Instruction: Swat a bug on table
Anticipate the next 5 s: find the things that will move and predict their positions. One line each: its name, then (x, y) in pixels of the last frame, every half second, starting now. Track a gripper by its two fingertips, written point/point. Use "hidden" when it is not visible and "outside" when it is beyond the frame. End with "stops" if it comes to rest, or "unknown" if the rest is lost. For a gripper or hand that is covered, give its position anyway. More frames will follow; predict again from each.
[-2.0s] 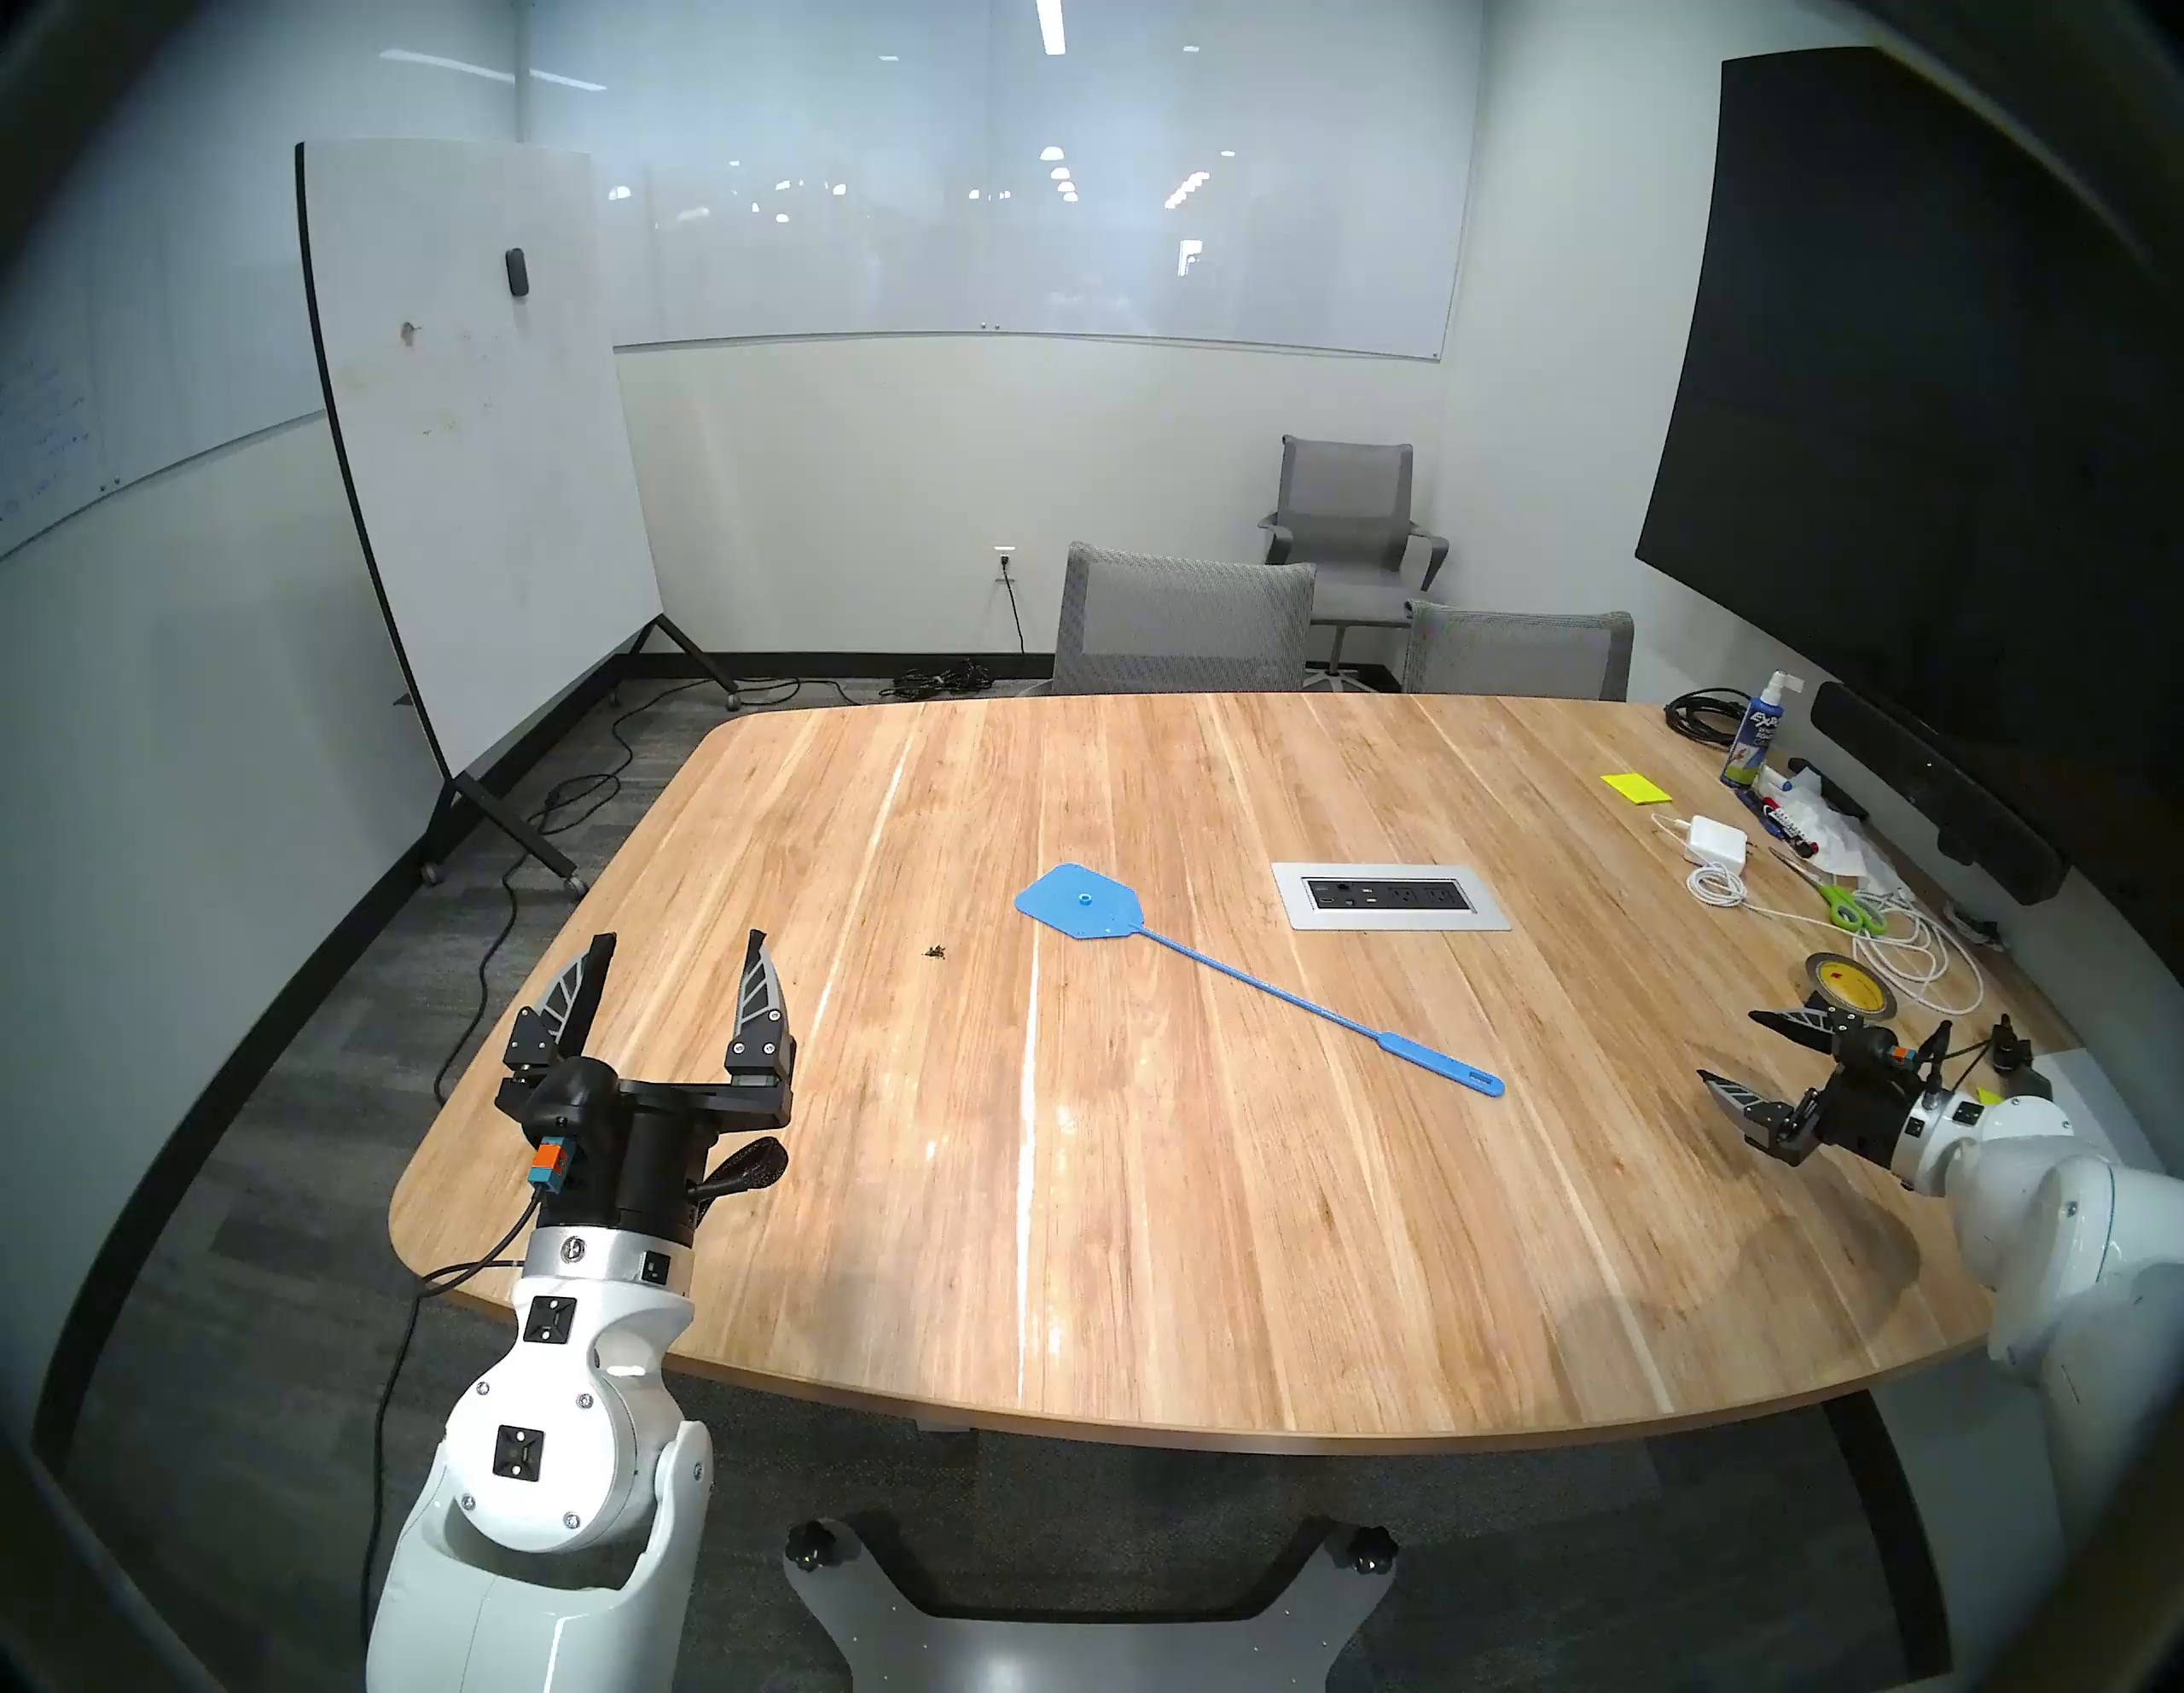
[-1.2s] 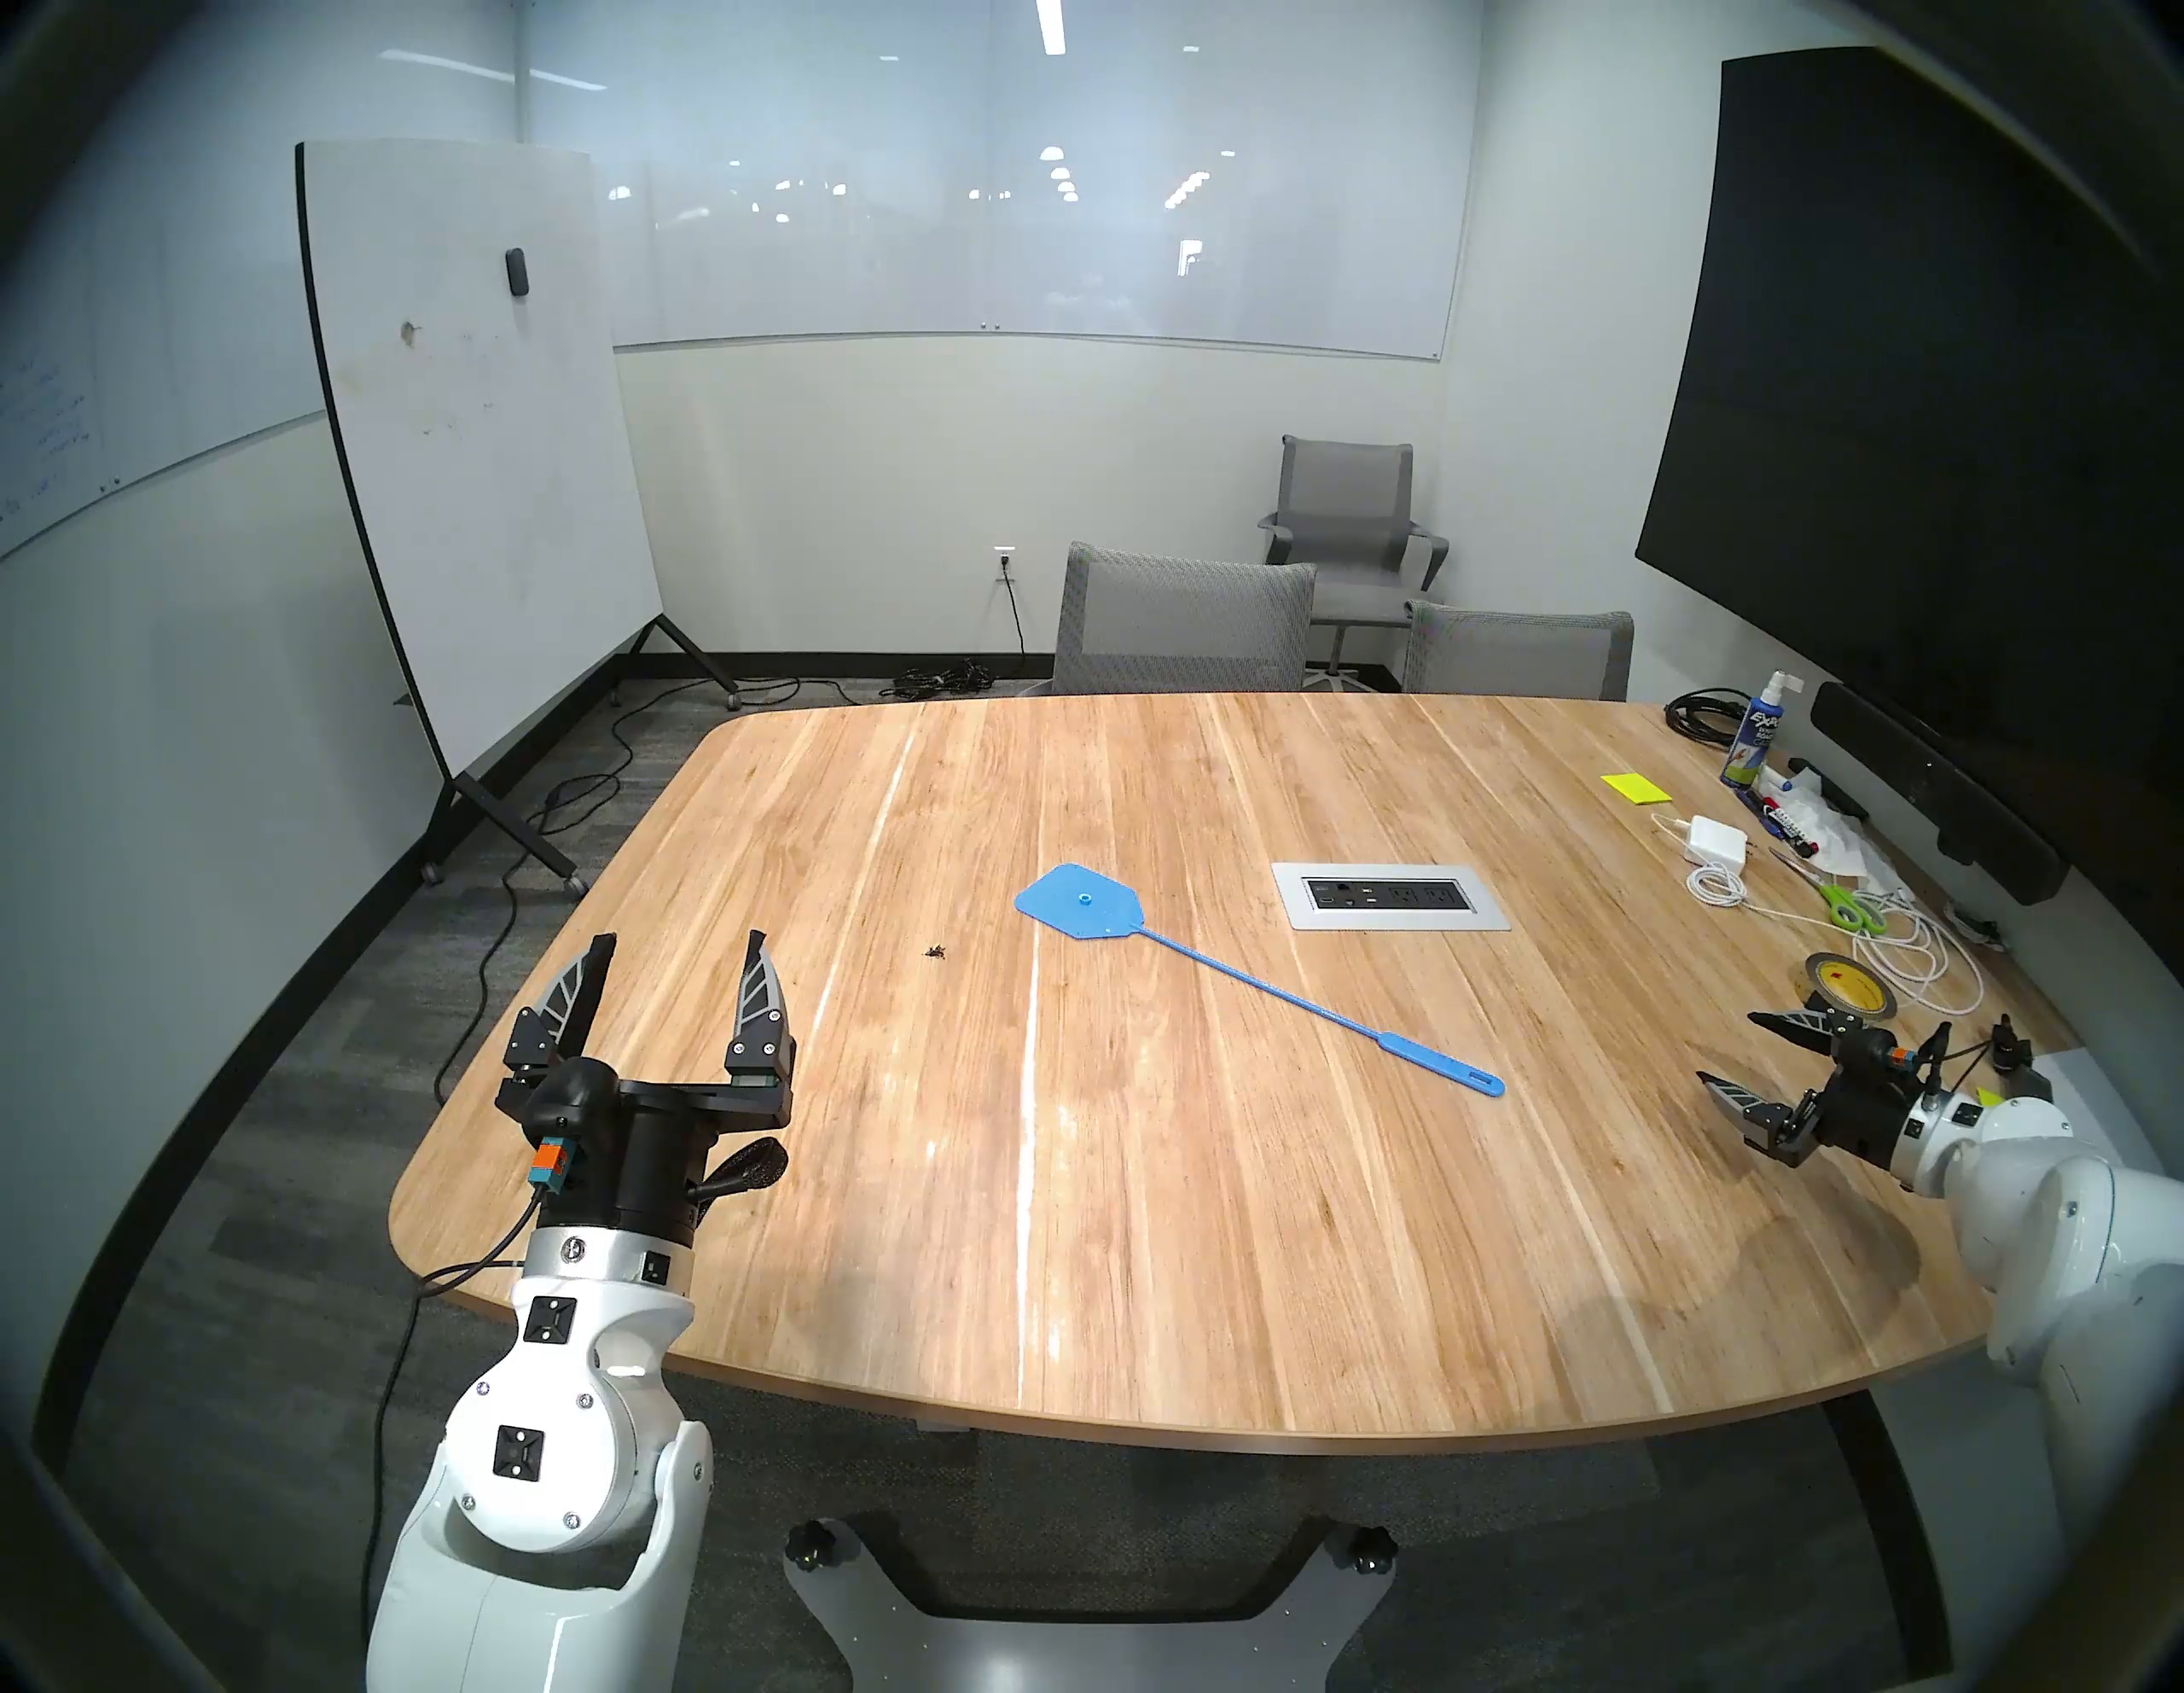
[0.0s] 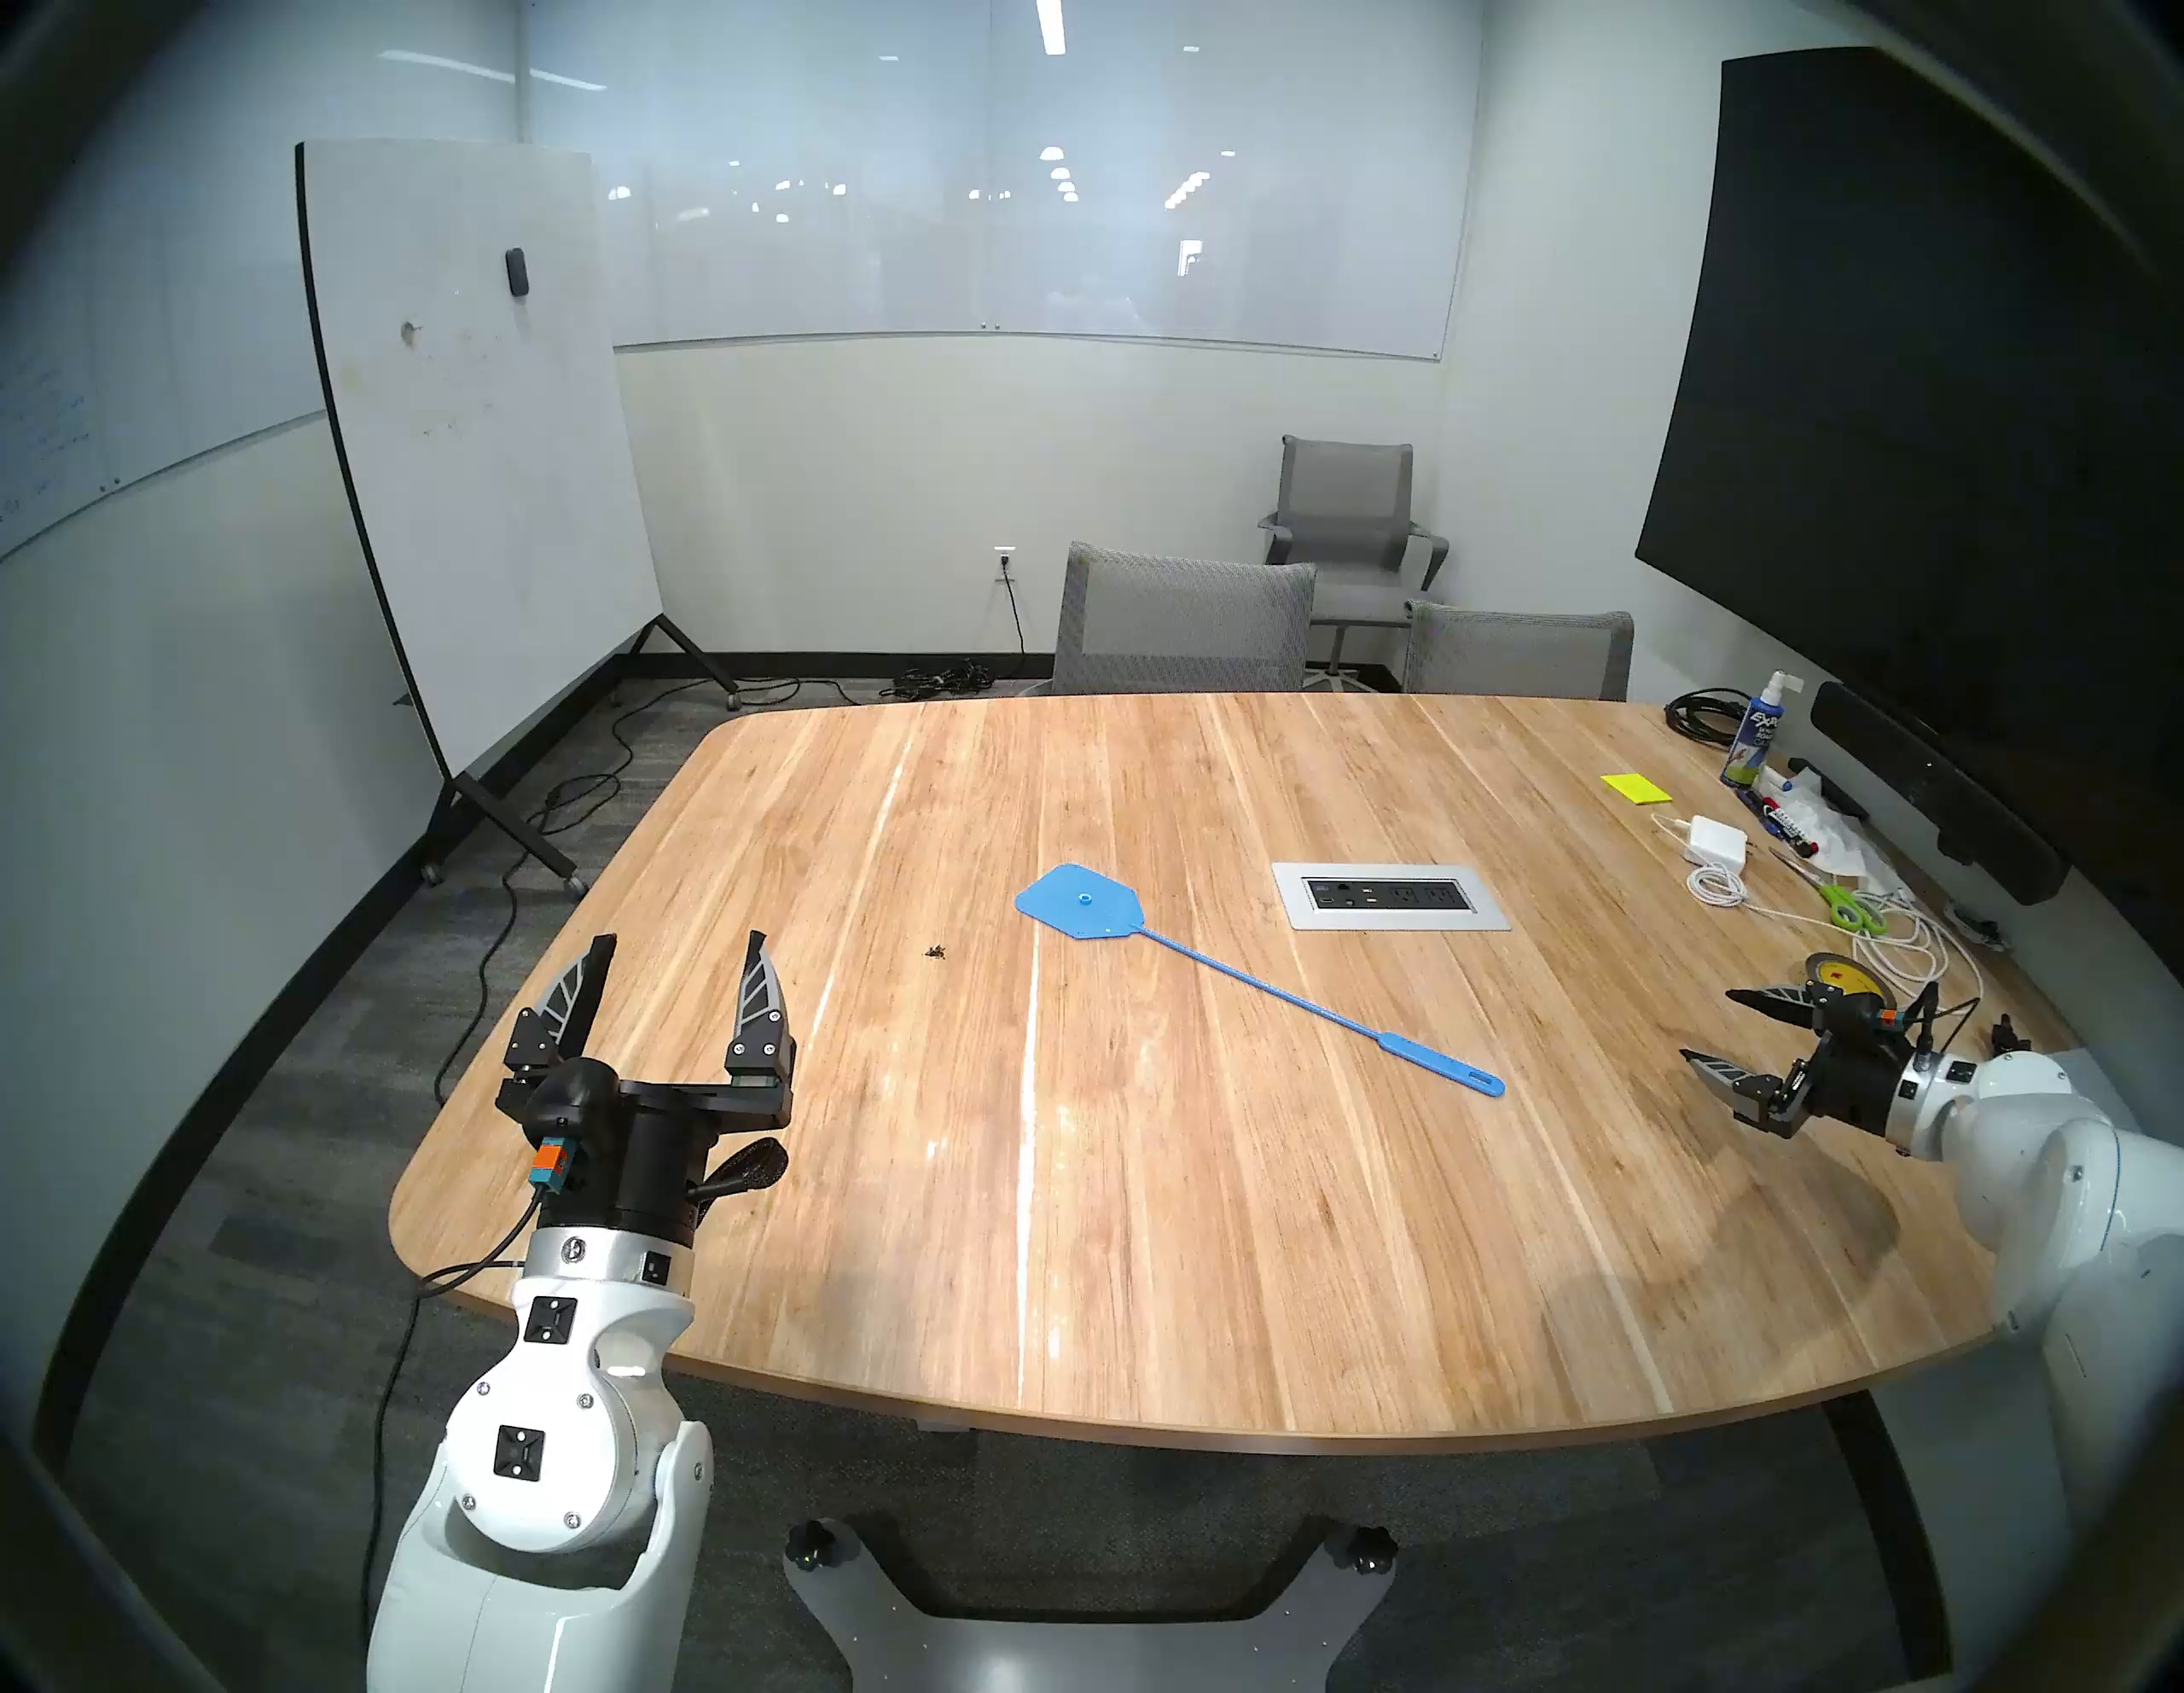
robot's right gripper: (1736, 1000)/(1690, 1056) (1702, 976)/(1663, 1034) (1628, 975)/(1596, 1037) (1573, 980)/(1547, 1043) (1536, 1000)/(1515, 1063) (1469, 1021)/(1455, 1083) (1434, 1048)/(1426, 1108) (1441, 1064)/(1434, 1117) (1447, 1049)/(1438, 1099) (1467, 1028)/(1450, 1079) (1465, 1049)/(1447, 1104)

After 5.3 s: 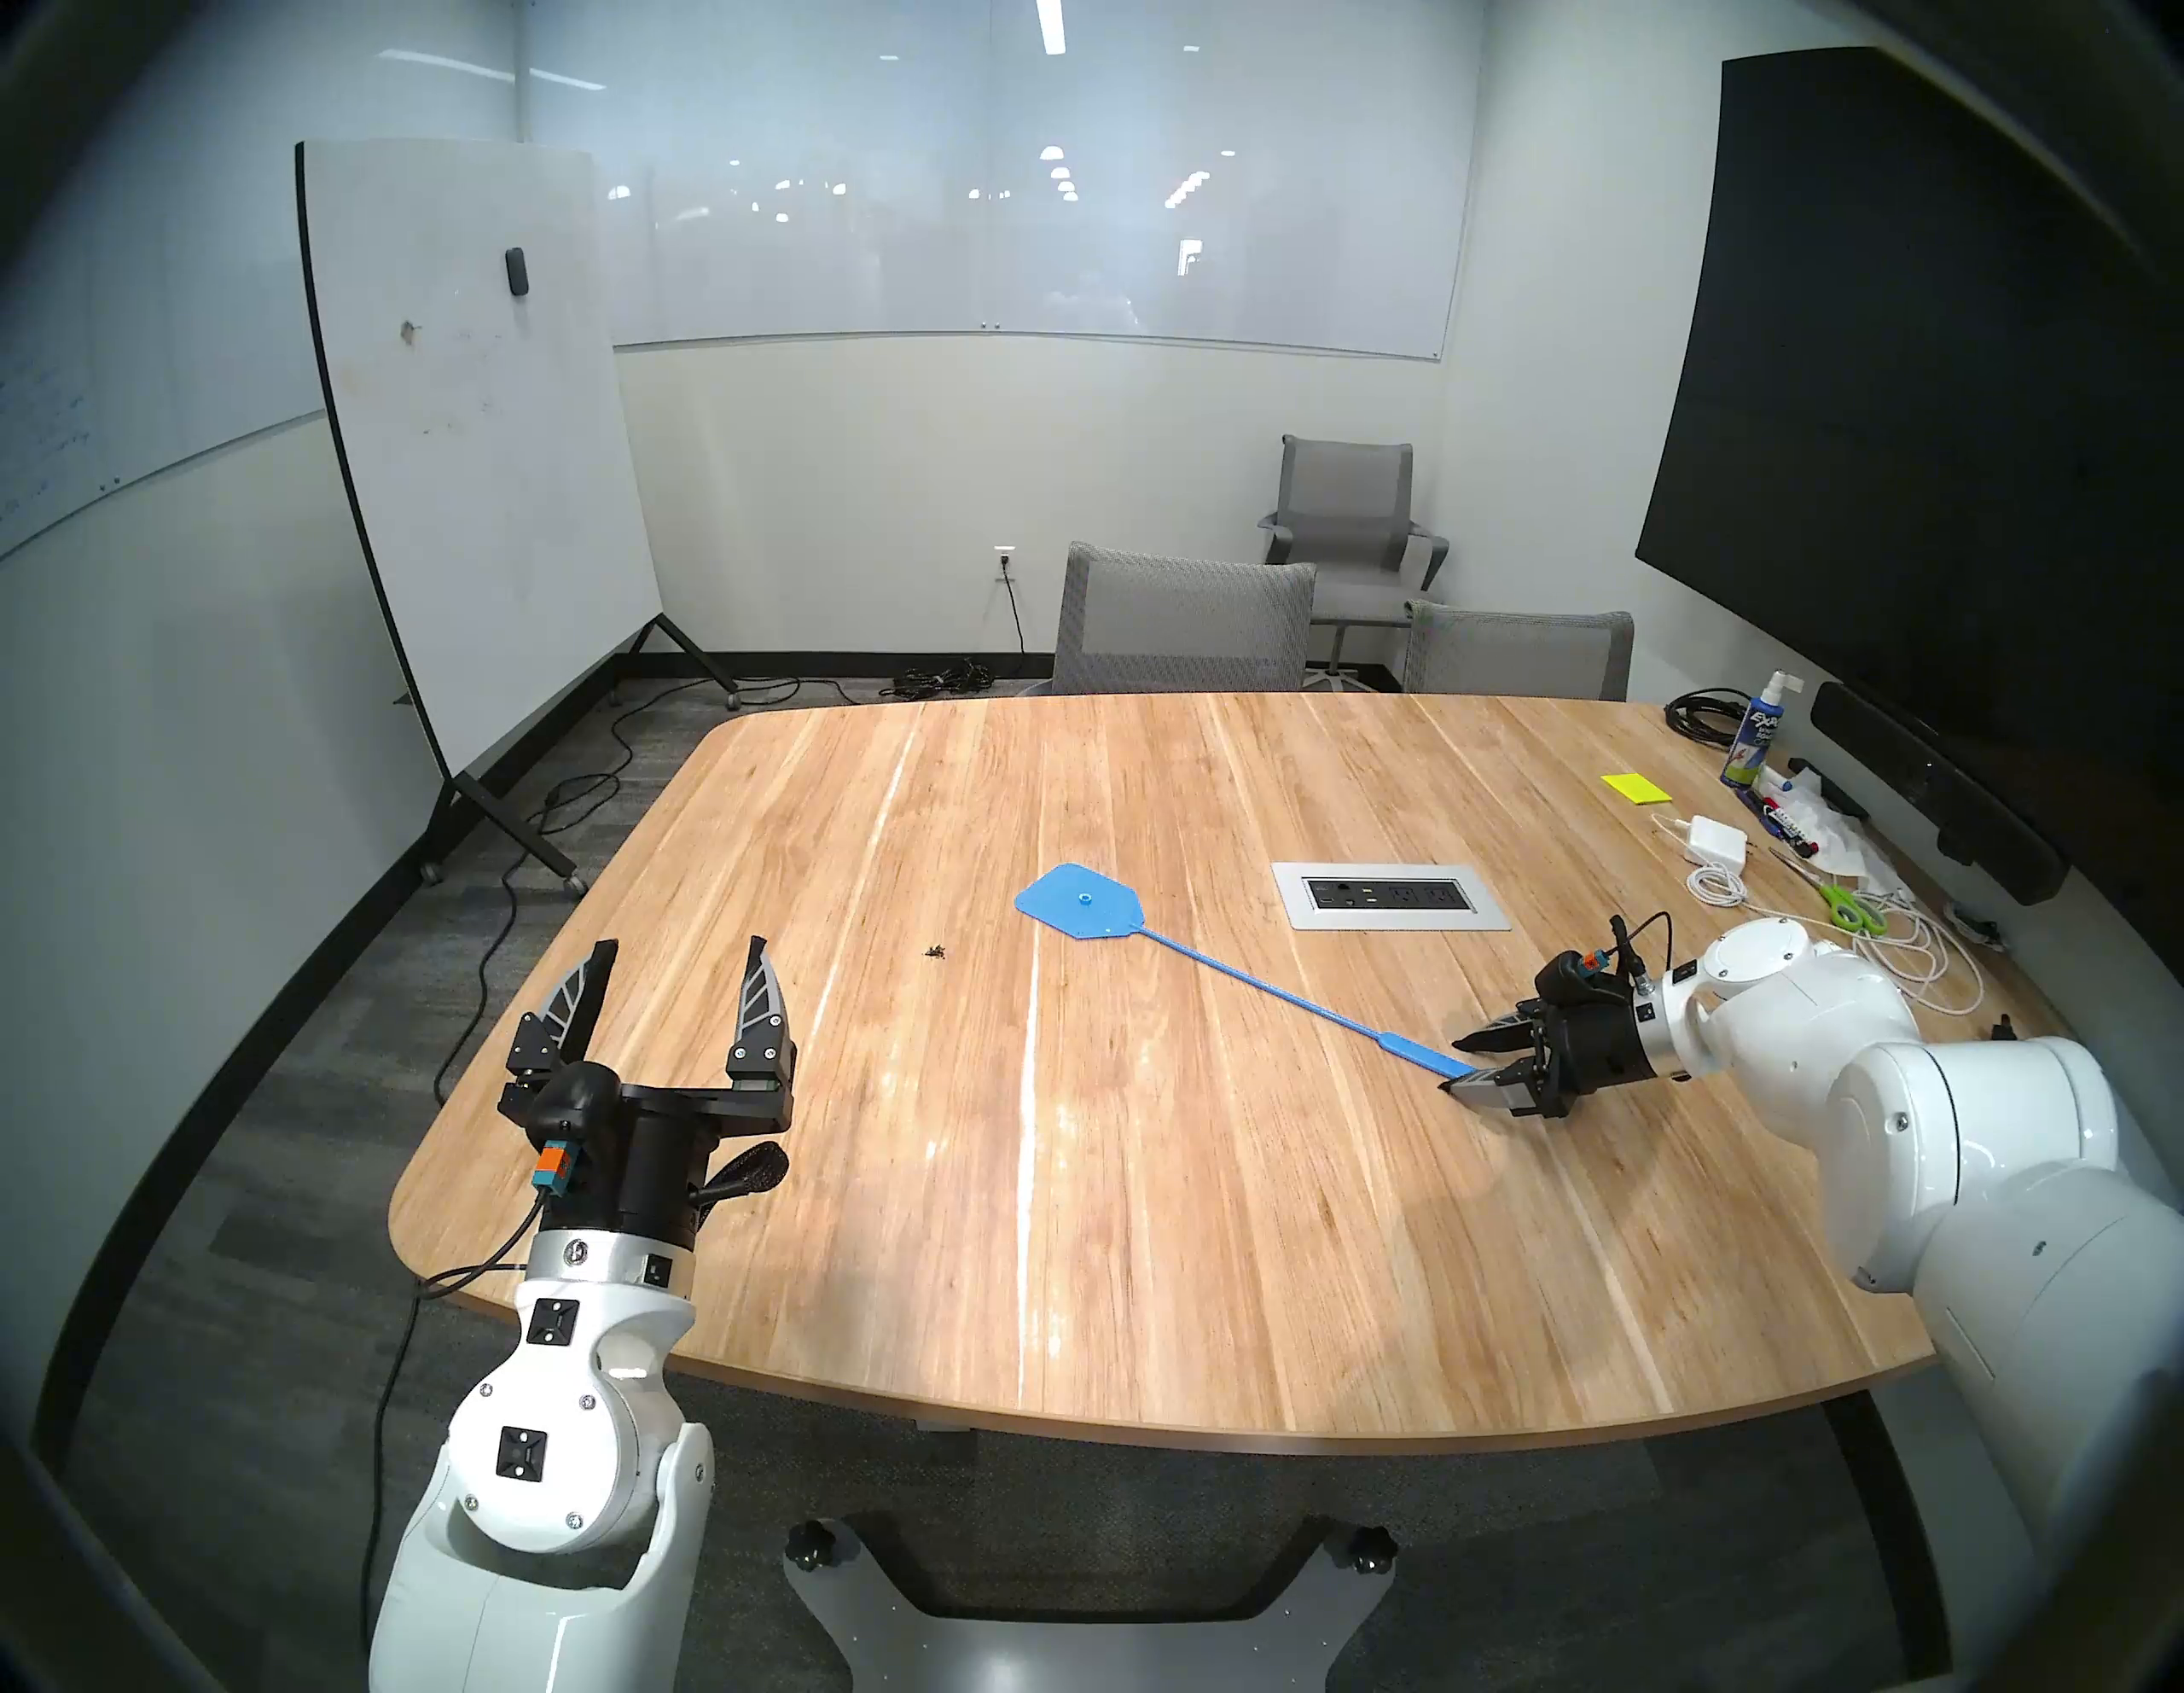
blue fly swatter: (1249, 980) (1261, 982) (1296, 1003) (1345, 1050) (1368, 1056) stops
robot's right gripper: (1468, 1046)/(1448, 1100) (1474, 1065)/(1466, 1085) (1518, 1091)/(1516, 1102) (1591, 1141)/(1590, 1152) (1612, 1145)/(1611, 1159) (1614, 1093)/(1607, 1158) (1542, 1064)/(1534, 1134) (1476, 1072)/(1471, 1135) (1487, 1088)/(1476, 1138) stops

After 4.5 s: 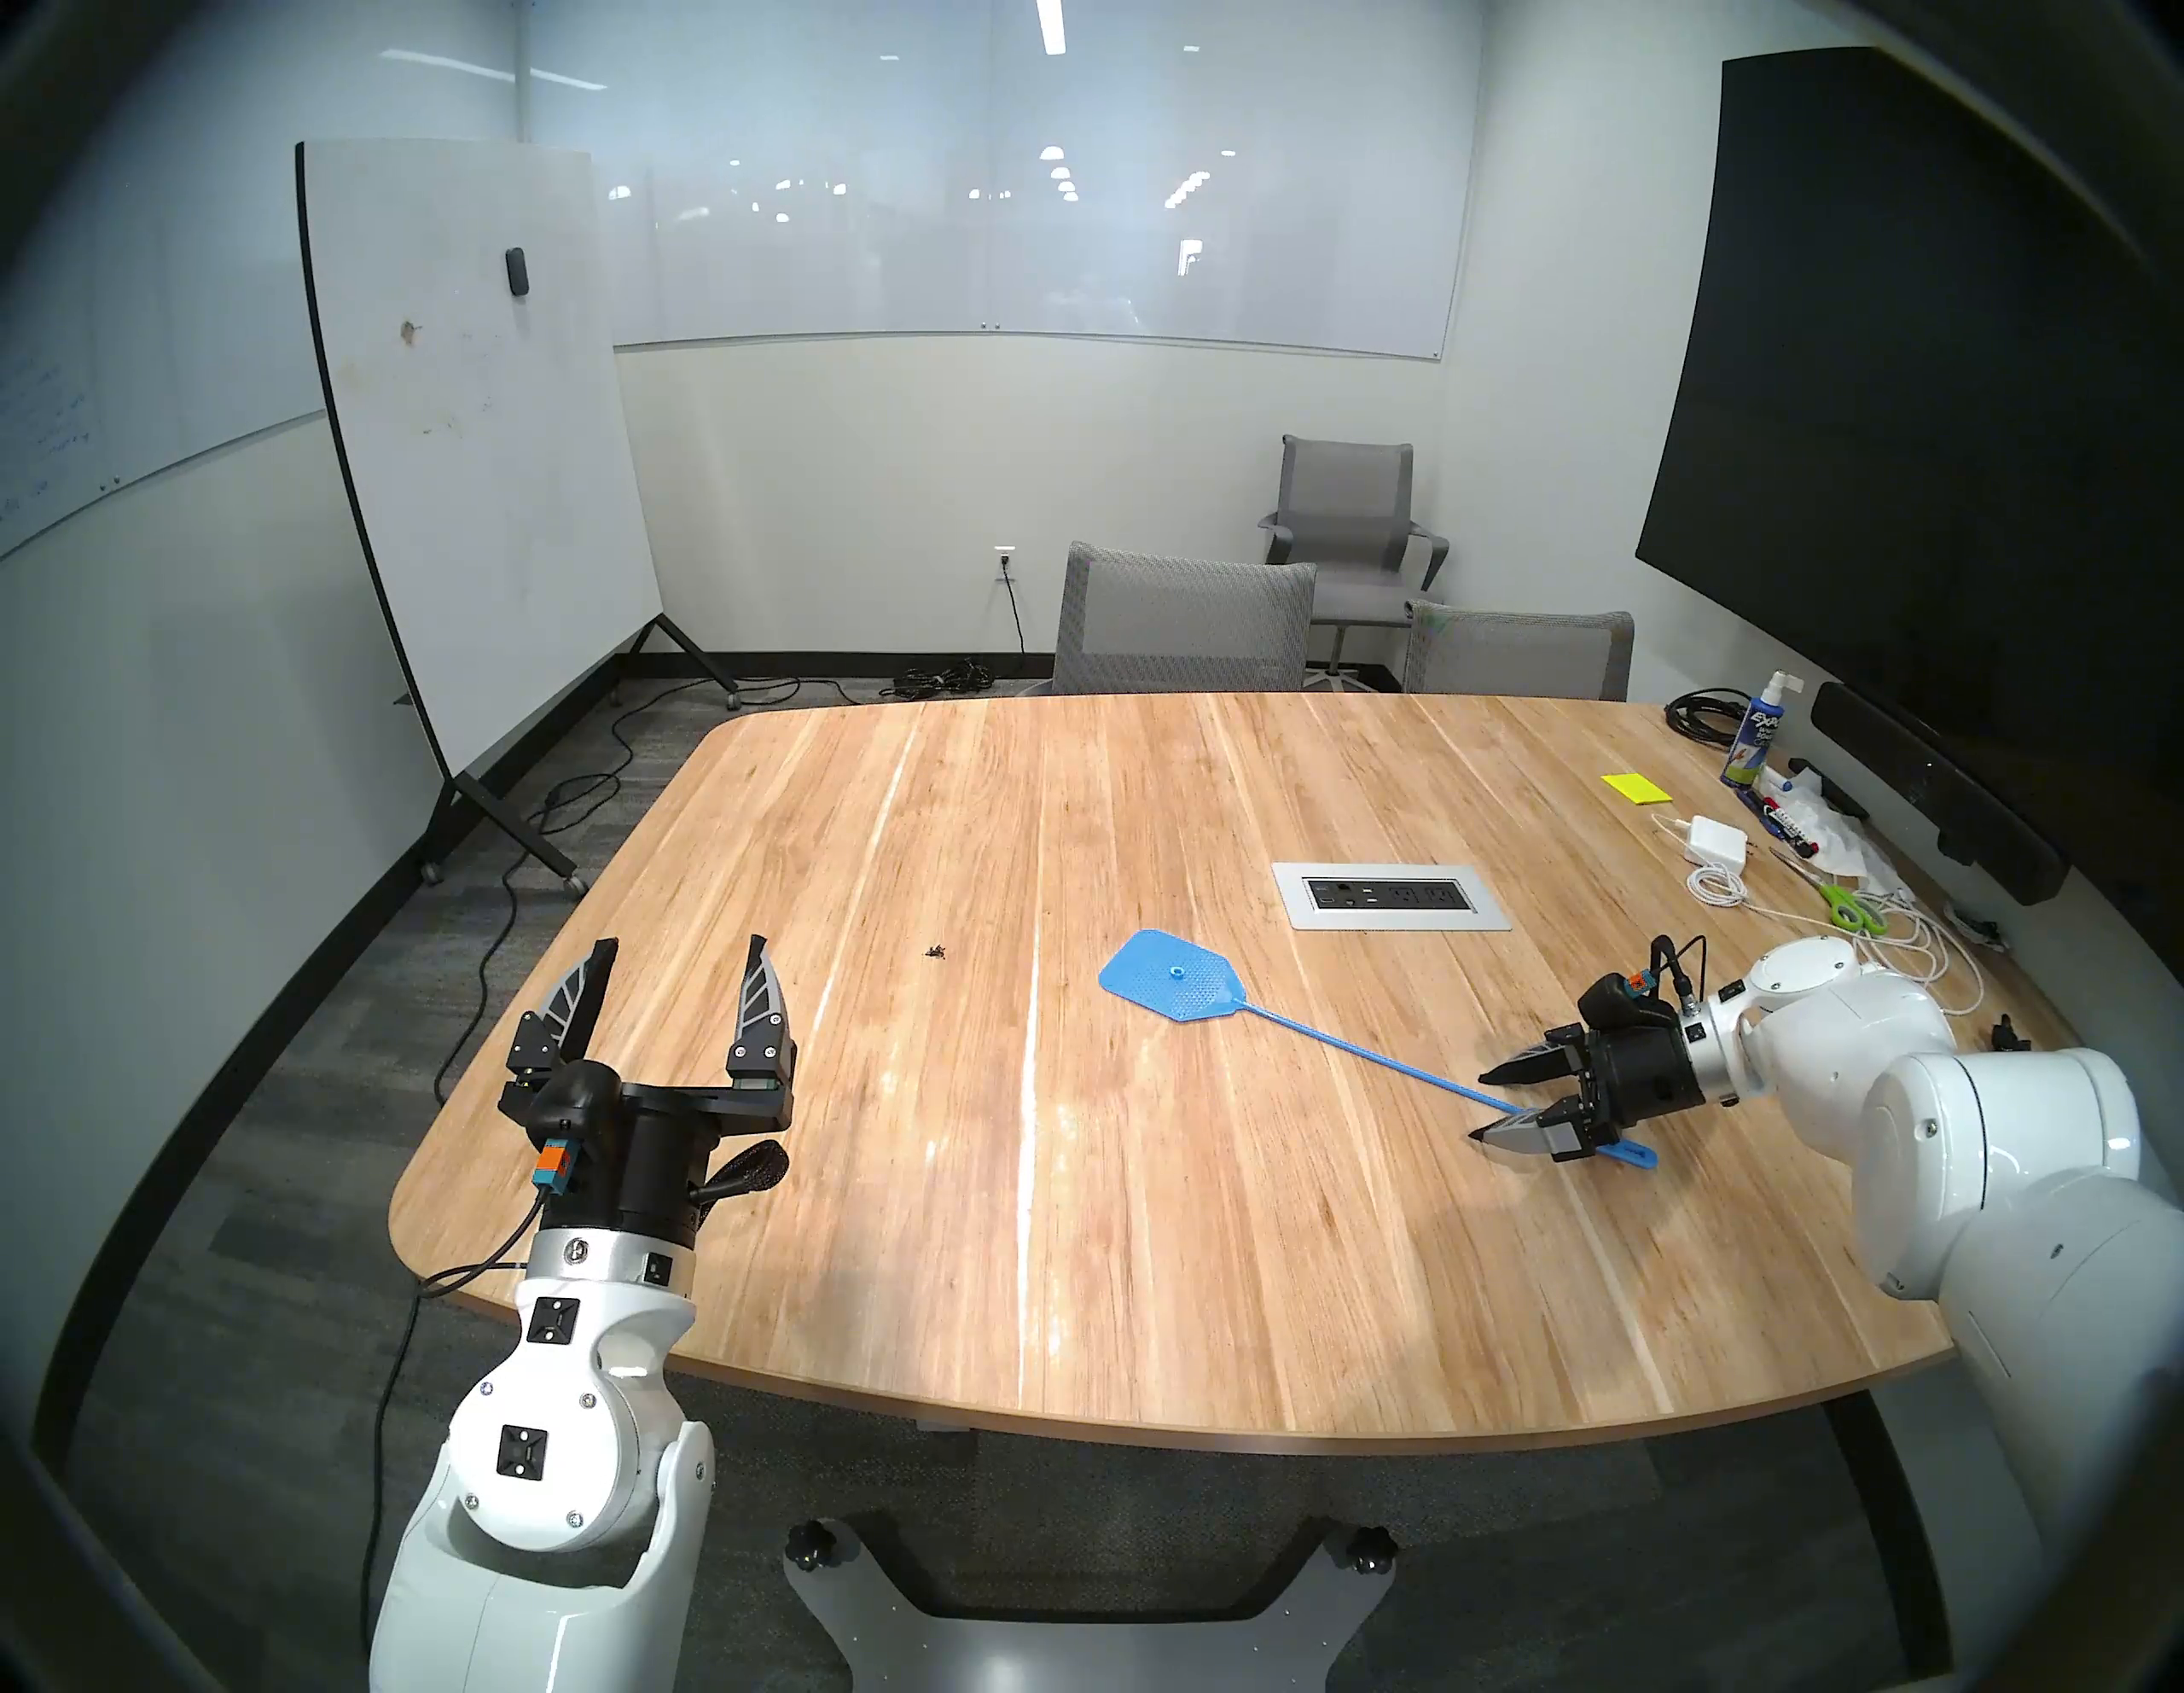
blue fly swatter: (1372, 1055) (1372, 1055) (1372, 1055) (1372, 1055) (1372, 1055) (1374, 1055) (1388, 1056) (1409, 1058) (1440, 1075) (1482, 1087) (1536, 1099)
robot's right gripper: (1491, 1087)/(1481, 1138) (1493, 1087)/(1485, 1141) (1494, 1085)/(1486, 1139) (1494, 1082)/(1486, 1136) (1499, 1074)/(1488, 1130) (1509, 1091)/(1502, 1124) (1516, 1100)/(1514, 1112) (1543, 1121)/(1543, 1123) (1574, 1145)/(1574, 1146) (1616, 1167)/(1616, 1169) (1671, 1188)/(1671, 1189)

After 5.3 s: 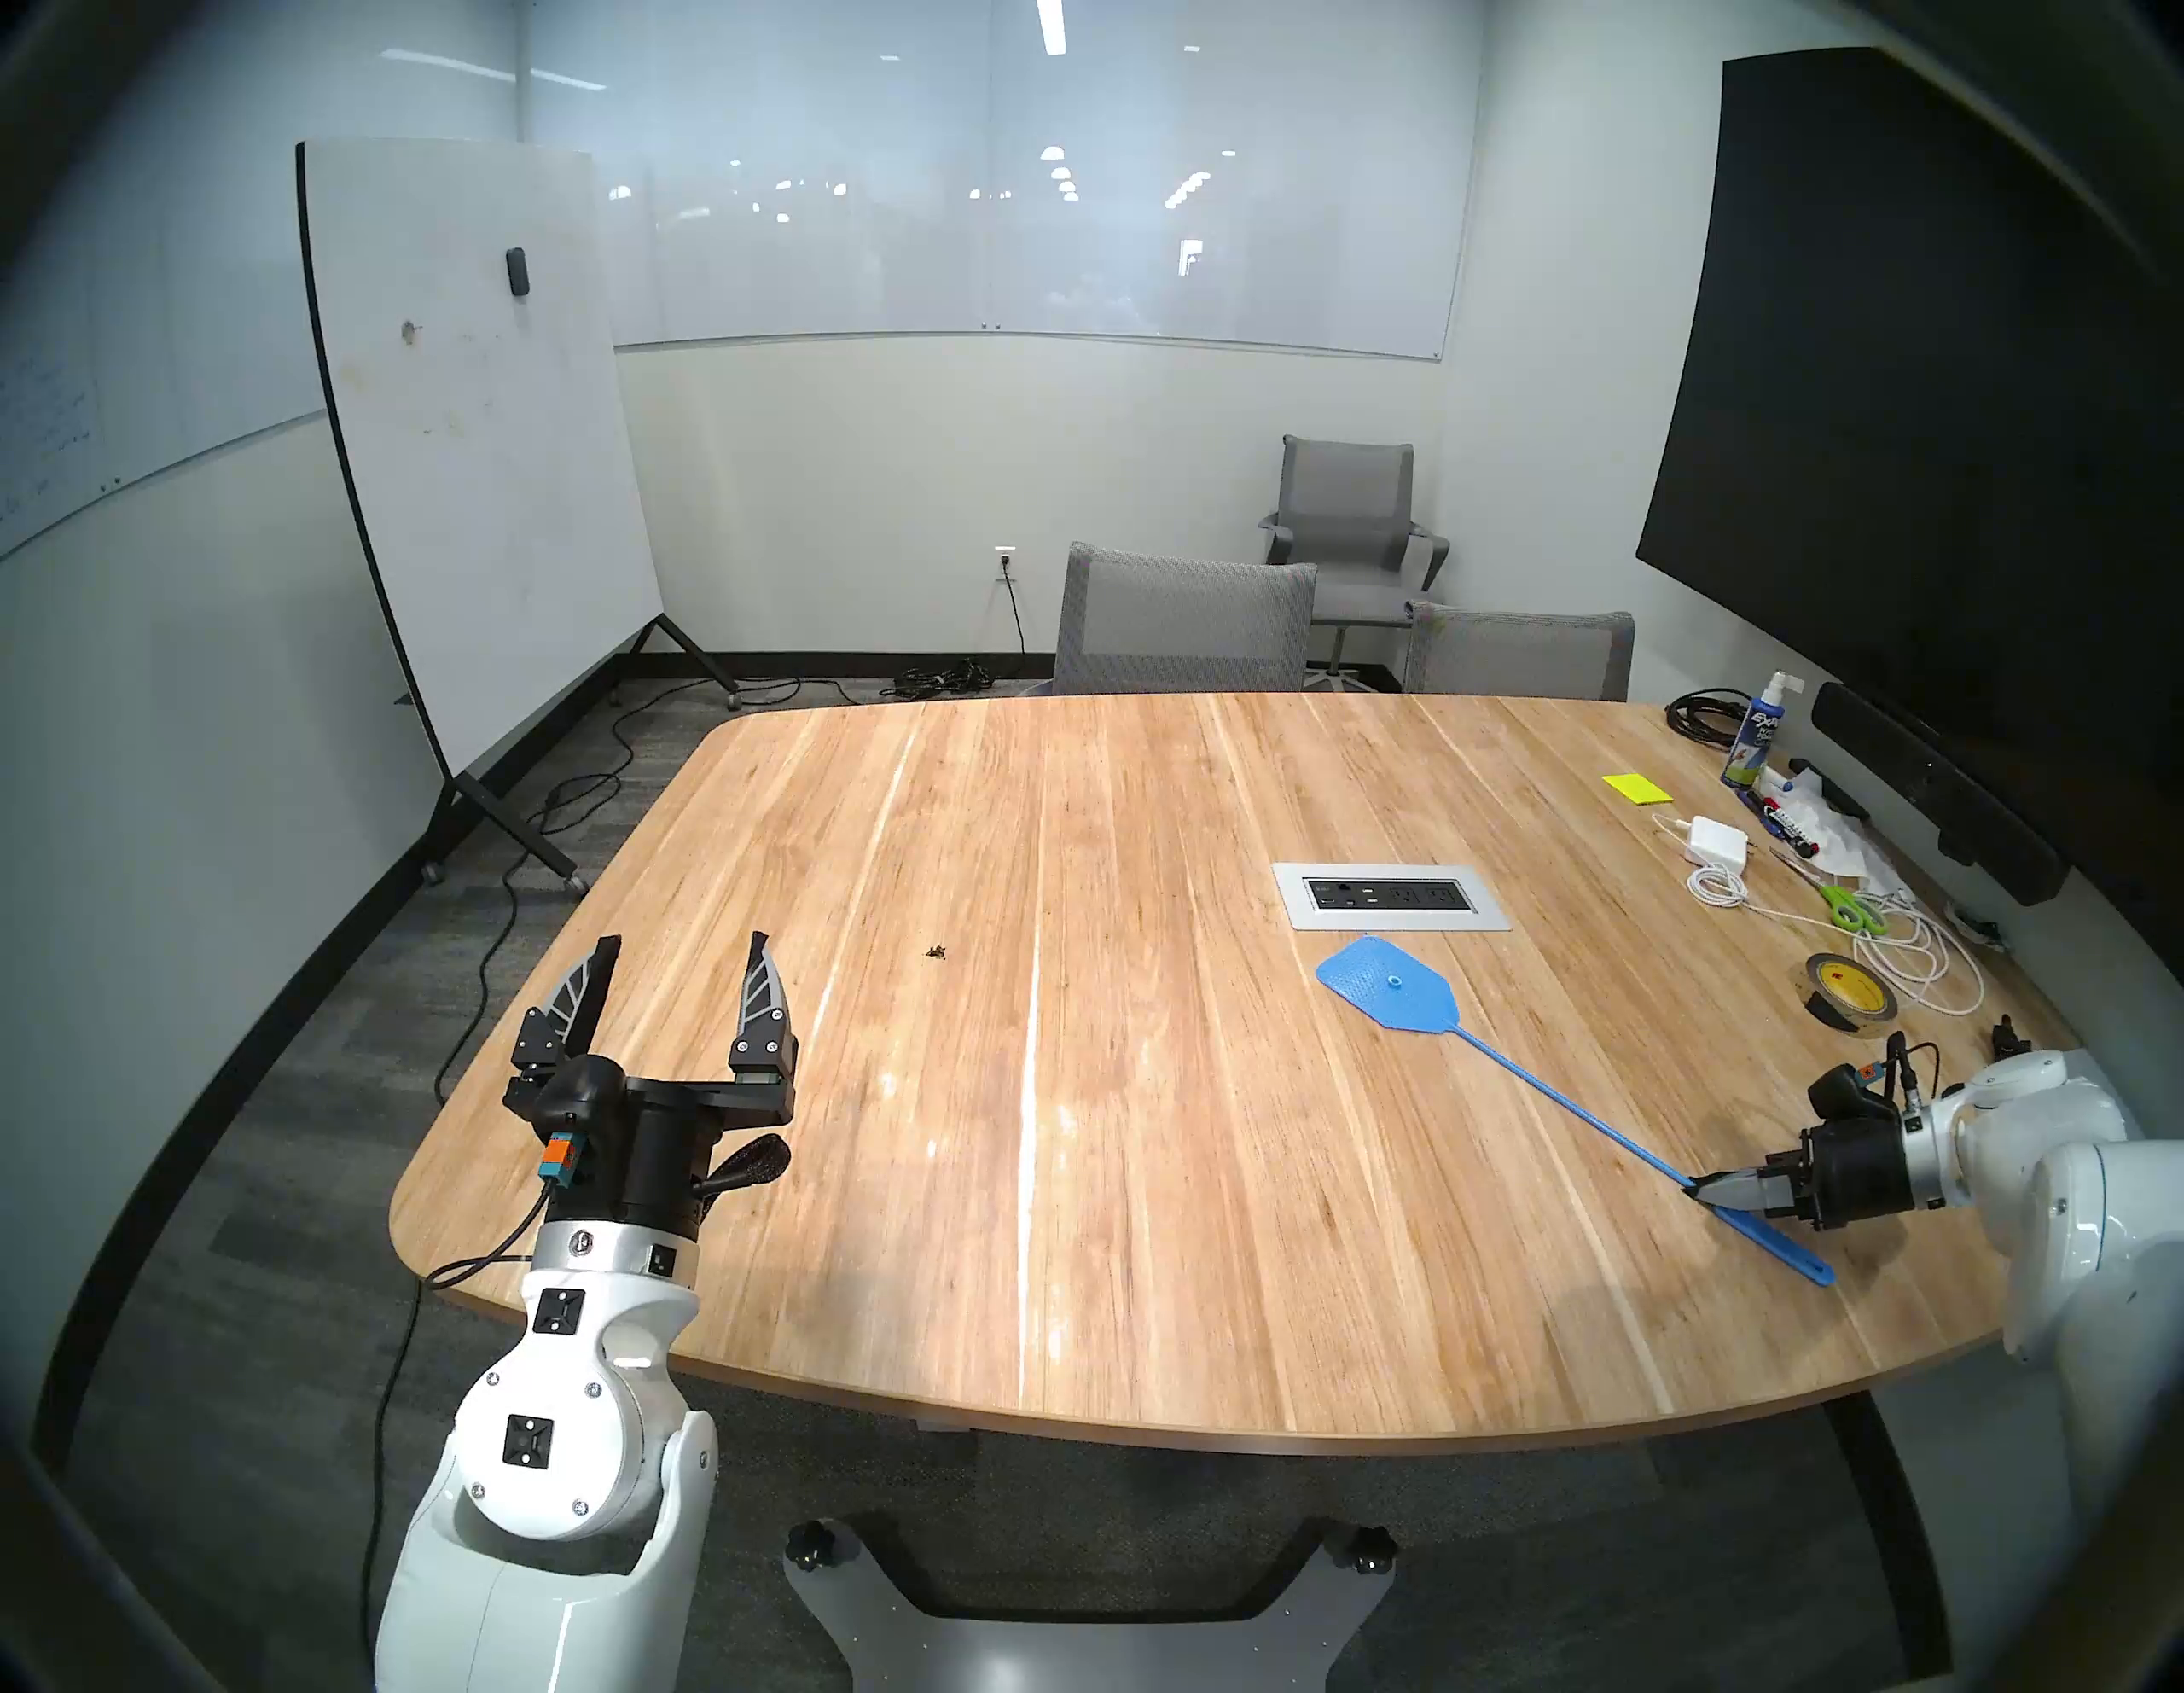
blue fly swatter: (1570, 1106) (1621, 1120) (1658, 1131) (1682, 1141) (1693, 1143) (1692, 1144) (1688, 1148) (1685, 1152) (1685, 1161) (1691, 1178) (1731, 1195)
robot's right gripper: (1704, 1202)/(1704, 1203) (1753, 1227)/(1752, 1228) (1789, 1246)/(1788, 1247) (1810, 1259)/(1808, 1260) (1832, 1260)/(1814, 1271) (1826, 1236)/(1806, 1263) (1802, 1212)/(1783, 1259) (1791, 1221)/(1781, 1259) (1793, 1242)/(1789, 1256) (1814, 1266)/(1813, 1268) (1853, 1292)/(1852, 1295)

